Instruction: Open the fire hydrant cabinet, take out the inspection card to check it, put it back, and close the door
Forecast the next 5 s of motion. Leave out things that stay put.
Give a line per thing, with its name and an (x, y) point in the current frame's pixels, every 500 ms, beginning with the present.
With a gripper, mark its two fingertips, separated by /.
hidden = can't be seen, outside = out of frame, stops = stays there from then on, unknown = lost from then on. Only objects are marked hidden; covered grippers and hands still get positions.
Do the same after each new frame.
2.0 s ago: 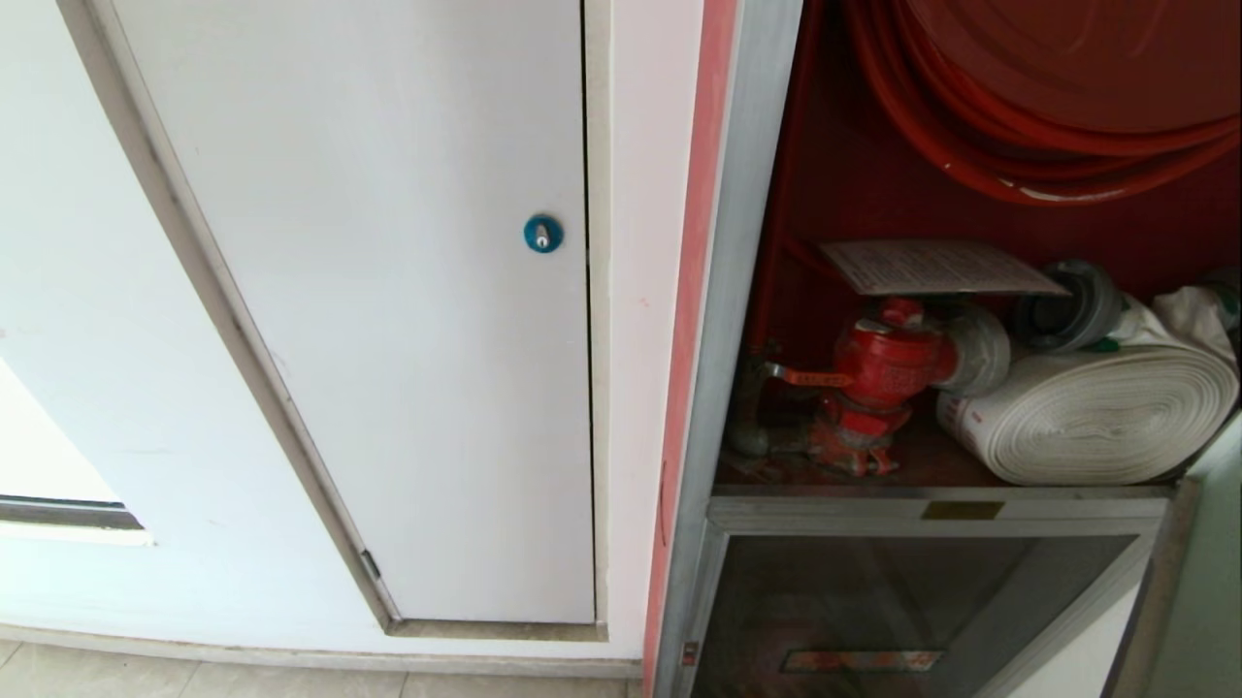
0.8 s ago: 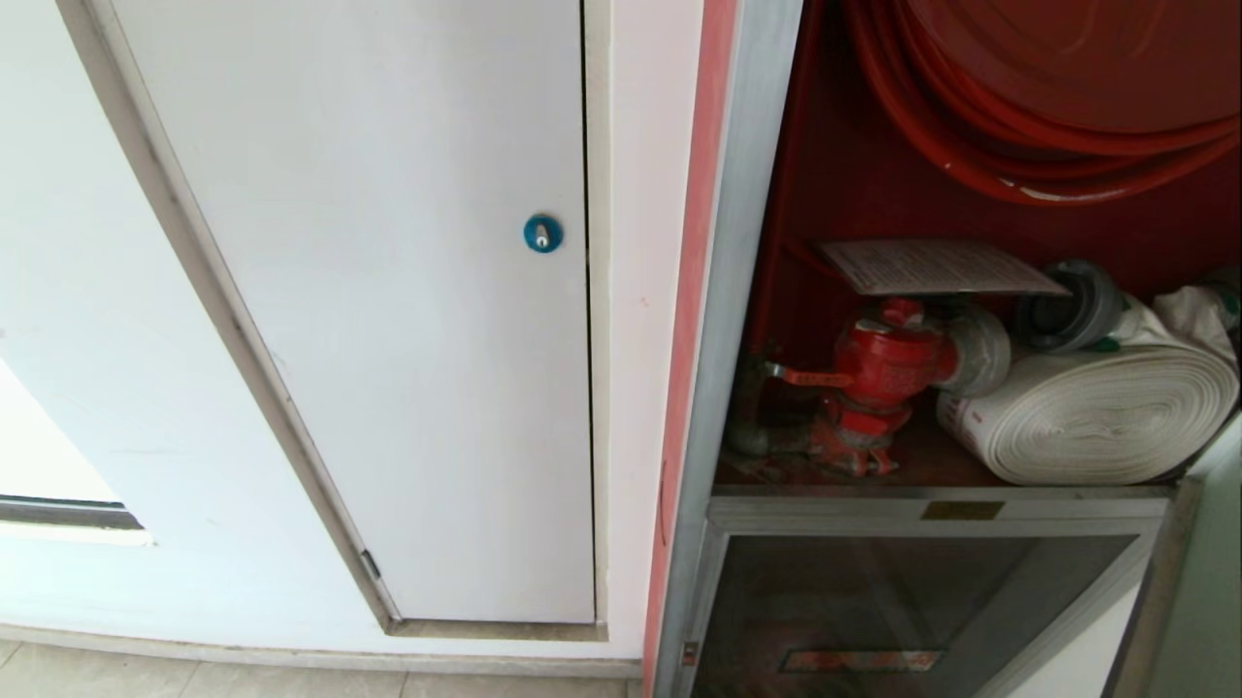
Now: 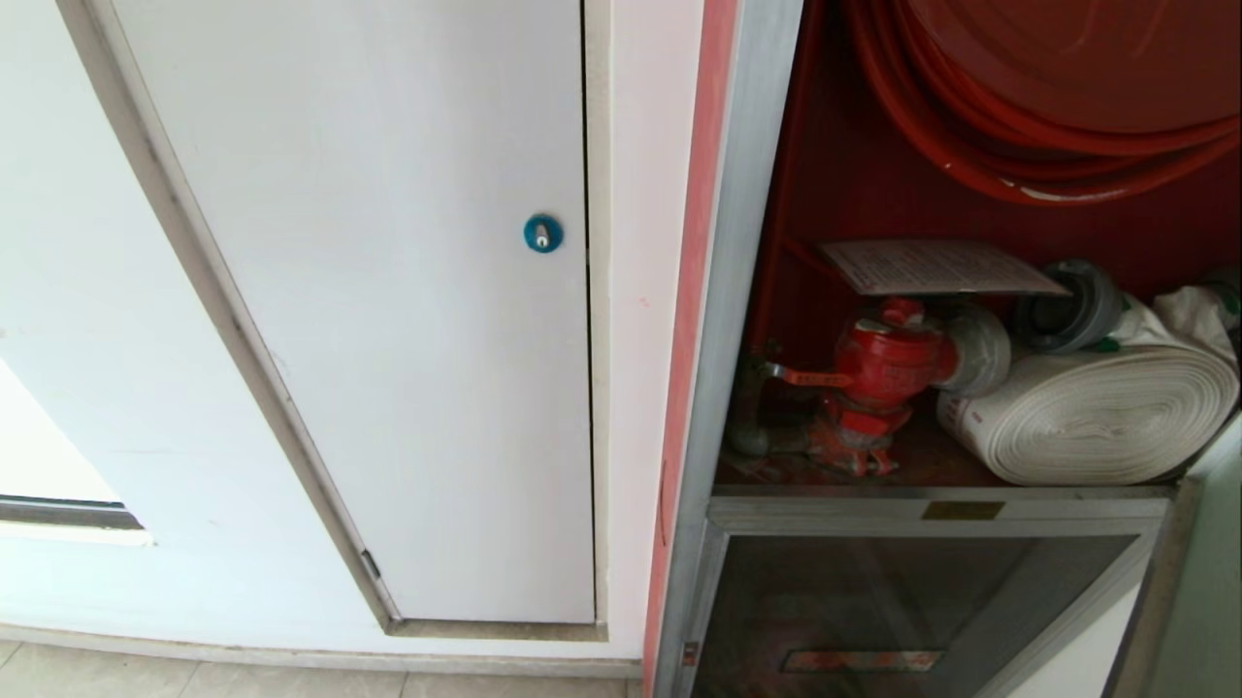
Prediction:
metal-framed glass cabinet door: (1203, 578) (1203, 578) (1192, 568) (1178, 556) (1149, 497) (1095, 367) (1071, 317) (1053, 288) (1038, 262) stops

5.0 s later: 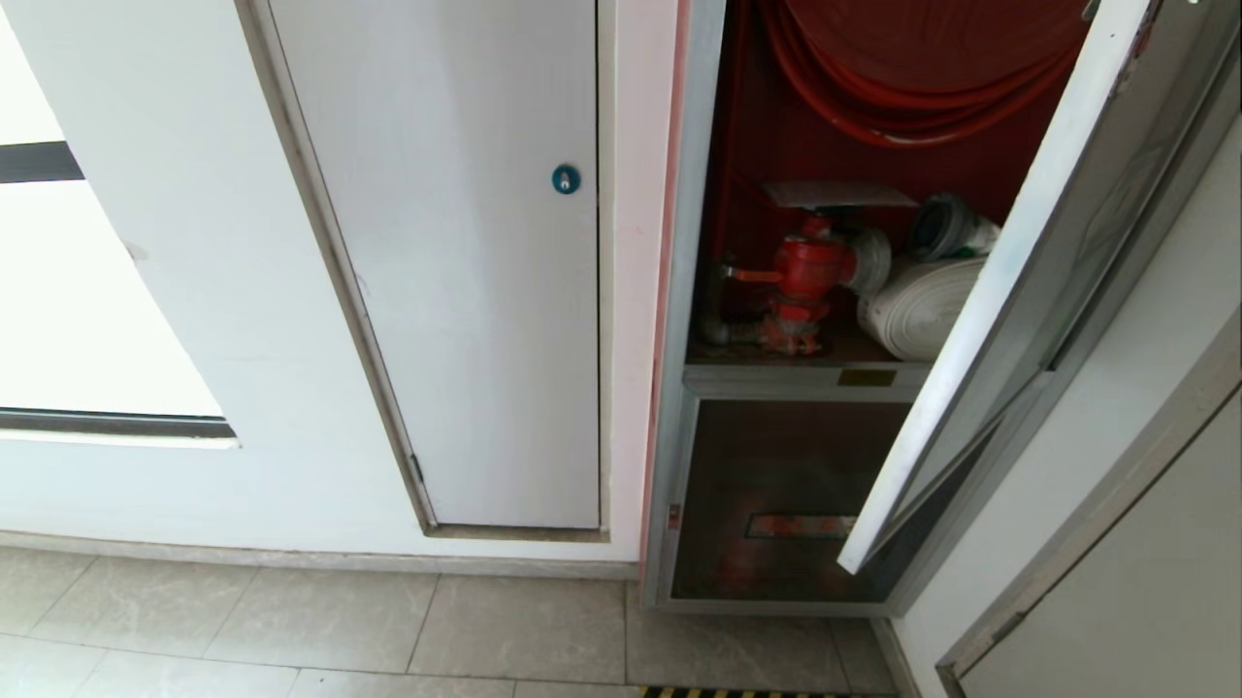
right gripper: outside outside (1132, 328)/(1138, 318) (1103, 239)/(1109, 229) (1012, 198)/(1018, 188) (925, 198)/(931, 188) (919, 221)/(925, 211) (900, 219)/(907, 210) (887, 223)/(893, 213) (881, 219)/(887, 210) (901, 214)/(907, 204)

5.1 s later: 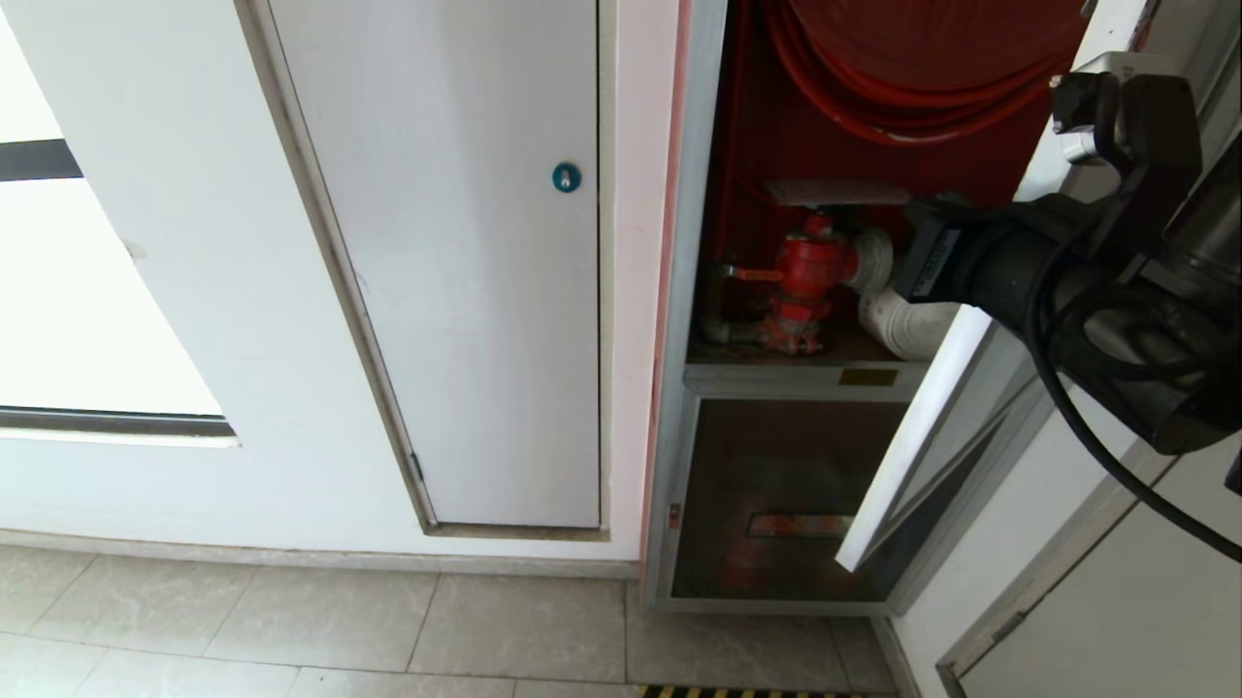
metal-framed glass cabinet door: (1036, 260) (1057, 276) (1081, 316) (1097, 342) (1112, 358) (1127, 373) (1140, 383) (1150, 389) (1157, 393) stops
right gripper: (904, 213)/(910, 204) (928, 218)/(934, 208) (986, 231)/(992, 221) (1038, 241)/(1046, 229) (1094, 249)/(1103, 237) (1145, 261)/(1154, 249) (1168, 273)/(1178, 262) outside outside outside outside

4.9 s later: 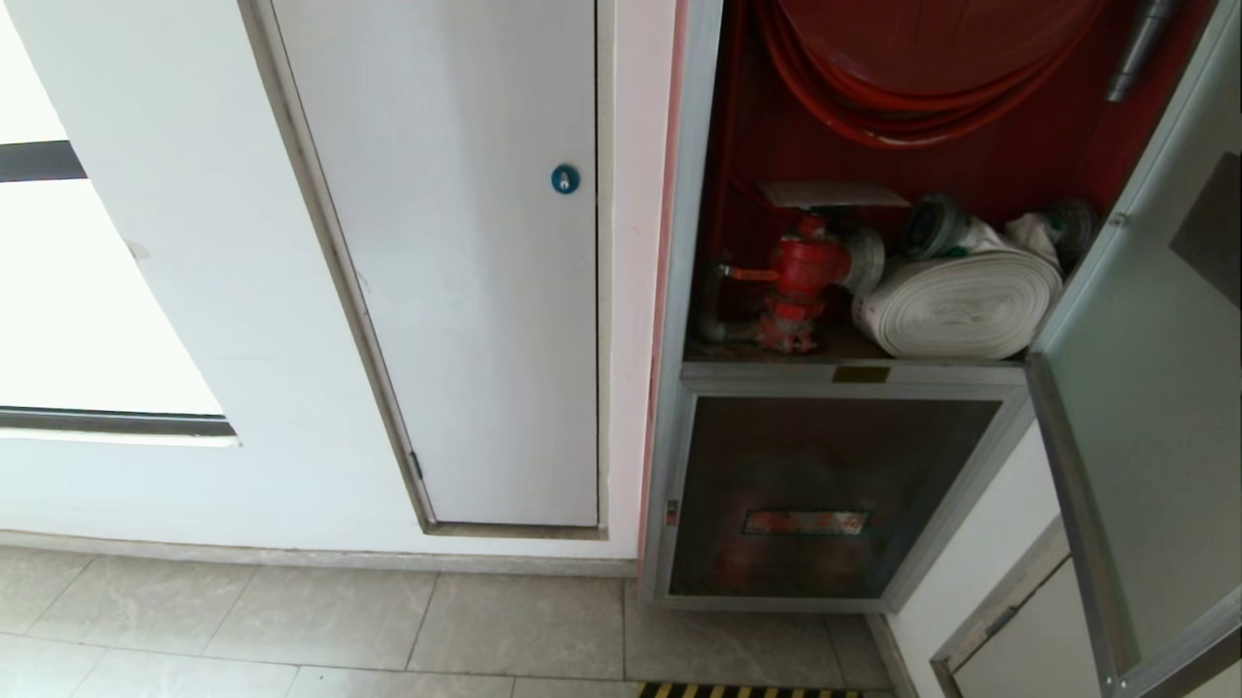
metal-framed glass cabinet door: (1162, 386) (1165, 380) (1167, 374) (1171, 366) (1171, 357) (1172, 347) (1172, 340) (1172, 336) stops

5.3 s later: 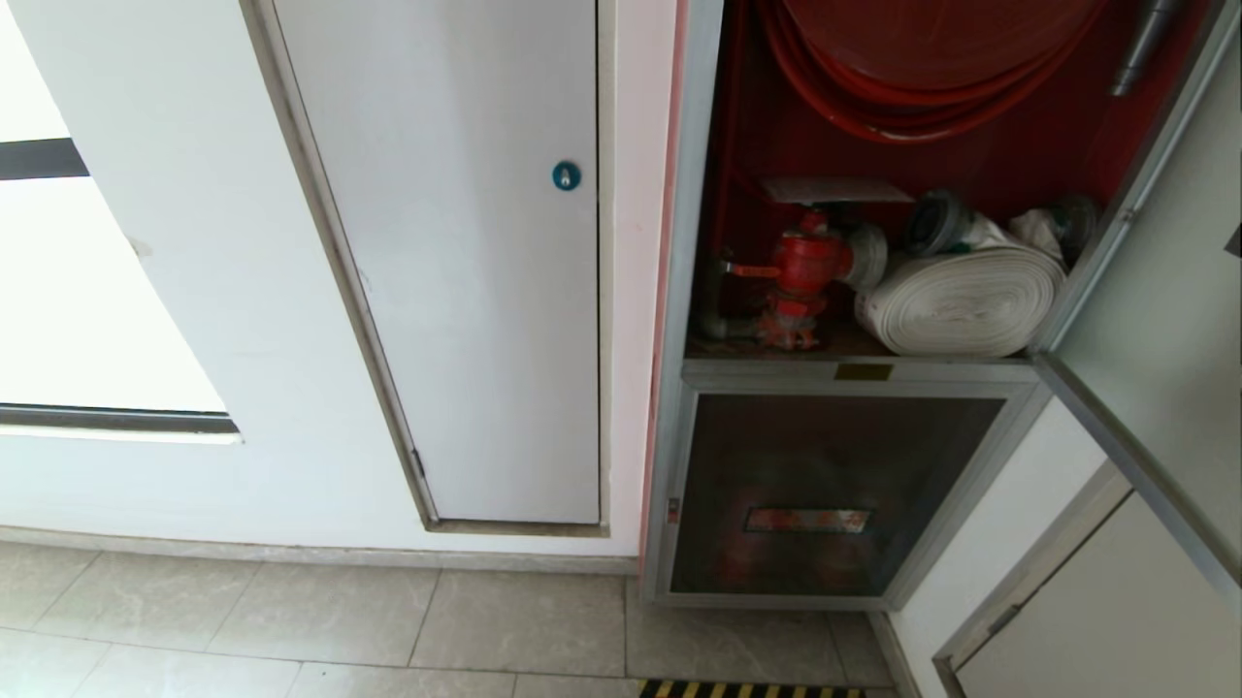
metal-framed glass cabinet door: (1172, 330) (1172, 330) (1172, 330) (1172, 330) (1172, 330) (1172, 330) (1175, 341) (1187, 380) (1208, 436) (1233, 499) hidden

